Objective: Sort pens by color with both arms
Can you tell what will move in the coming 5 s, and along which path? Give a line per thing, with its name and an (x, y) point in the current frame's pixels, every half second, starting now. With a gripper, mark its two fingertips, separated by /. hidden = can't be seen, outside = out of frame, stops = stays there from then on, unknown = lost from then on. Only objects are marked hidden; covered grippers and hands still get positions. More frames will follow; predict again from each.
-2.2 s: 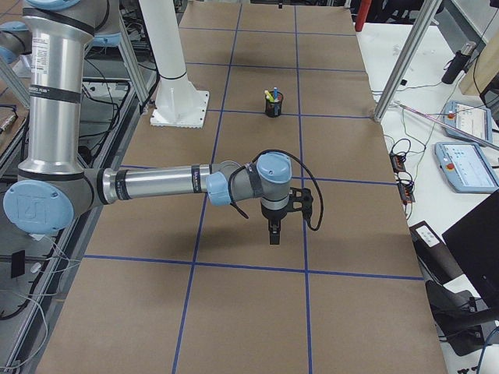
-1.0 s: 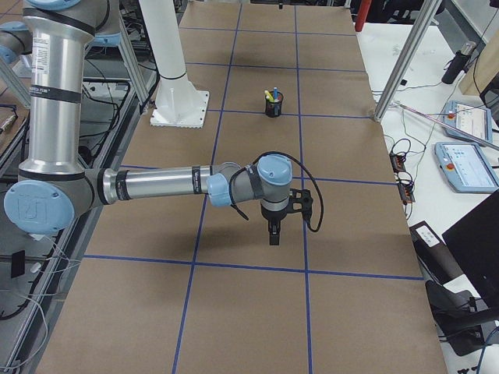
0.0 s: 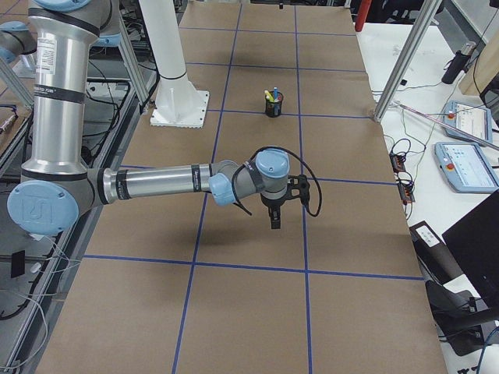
robot's right gripper: (272, 202)/(275, 226) (280, 161)/(280, 183) (284, 114)/(280, 131) (279, 83)/(275, 97) (282, 74)/(278, 84) (277, 79)/(276, 86) (275, 84)/(276, 89) (274, 85)/(275, 88) (273, 86)/(275, 89) stops

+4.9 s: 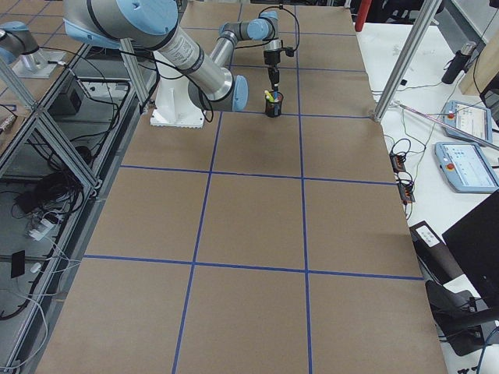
blue pen: (275, 100) (277, 96) (279, 91) (282, 85) (292, 77) (316, 94) (341, 111) (347, 120) (340, 122) (333, 125) (330, 126)
robot's left gripper: (283, 2)/(281, 8) (283, 2)/(281, 8) (283, 2)/(281, 8) (282, 2)/(281, 8) (282, 2)/(281, 8) (283, 2)/(281, 8) (282, 2)/(281, 8) (282, 2)/(281, 8) (282, 2)/(281, 8) (282, 2)/(281, 8) (290, 9)/(290, 15)
robot's right gripper: (274, 90)/(276, 92) (275, 90)/(276, 92) (275, 91)/(276, 91) (282, 77)/(282, 78) (295, 60)/(296, 61) (324, 76)/(324, 77) (344, 103)/(345, 105) (345, 109)/(345, 111) (335, 113)/(336, 115) (332, 113)/(333, 121) (323, 106)/(325, 120)

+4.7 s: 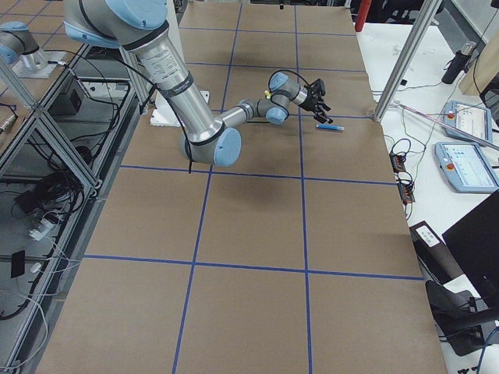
white marker with red cap: hidden hidden hidden (274, 105) (274, 105) (274, 105) (274, 105) (274, 105) (275, 101) (278, 93) (281, 85)
robot's left gripper: (284, 2)/(283, 9) (294, 20)/(297, 26) (294, 43)/(299, 51) (291, 65)/(296, 77) (291, 82)/(294, 96) (280, 90)/(282, 103) (278, 94)/(279, 103) (278, 95)/(279, 102) (279, 96)/(280, 101) (279, 94)/(279, 97) (287, 73)/(287, 76)
robot's right gripper: (328, 109)/(331, 122) (319, 110)/(322, 125) (318, 141)/(320, 160) (311, 172)/(314, 193) (310, 177)/(312, 198) (310, 178)/(312, 199) (310, 179)/(312, 200) stops

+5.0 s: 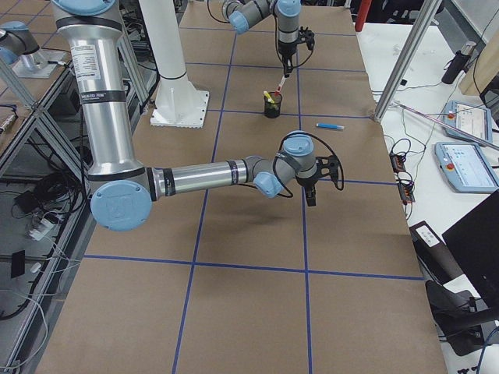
white marker with red cap: (281, 85) (306, 85) (326, 90) (334, 105) (332, 110) (330, 115) stops
robot's left gripper: (287, 72)/(288, 75) (309, 65)/(310, 67) (324, 79)/(325, 80) (330, 94)/(332, 95) (333, 97)/(335, 98) (332, 99)/(334, 100) (327, 95)/(332, 100) (321, 71)/(325, 77) (313, 46)/(316, 51) (311, 38)/(313, 42) (310, 34)/(313, 37)
robot's right gripper: (311, 182)/(313, 203) (312, 180)/(314, 201) (311, 175)/(313, 196) (309, 175)/(311, 196) (309, 175)/(311, 196) (308, 175)/(311, 196) (309, 173)/(311, 193) (313, 147)/(311, 166) (303, 114)/(297, 132) (284, 94)/(277, 110) (271, 94)/(266, 109)

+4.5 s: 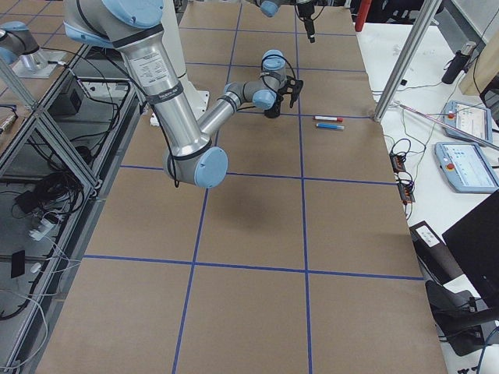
robot's right gripper: (285, 95)/(278, 111) (272, 94)/(267, 109) (269, 96)/(266, 107) (273, 94)/(270, 104) (274, 95)/(271, 105) (274, 95)/(271, 104) (274, 94)/(271, 103) (273, 95)/(270, 103) (271, 97)/(270, 101) (271, 96)/(270, 99) (281, 84)/(280, 87)

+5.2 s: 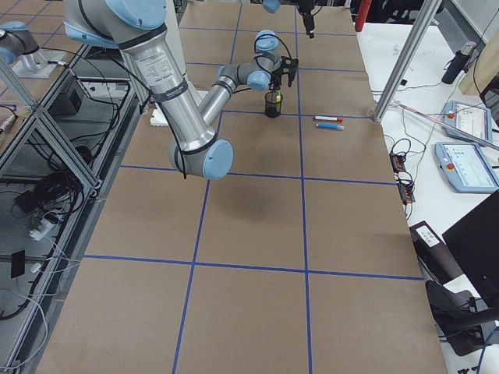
green pen: (278, 94) (300, 89) (322, 84) (332, 89) (337, 98) (338, 100) (336, 101) (329, 103) stops
robot's left gripper: (309, 35)/(312, 38) (309, 35)/(312, 38) (309, 34)/(312, 38) (309, 34)/(312, 37) (309, 34)/(312, 37) (309, 34)/(312, 37) (309, 34)/(312, 38) (309, 35)/(312, 38) (310, 35)/(313, 39) (307, 41)/(311, 45) (298, 56)/(304, 62)
robot's right gripper: (285, 79)/(284, 82) (301, 75)/(300, 78) (326, 75)/(324, 78) (335, 82)/(334, 85) (334, 91)/(332, 93) (333, 95)/(332, 97) (332, 94)/(331, 96) (331, 89)/(329, 95) (328, 82)/(327, 89) (327, 90)/(325, 100) (318, 114)/(316, 130)

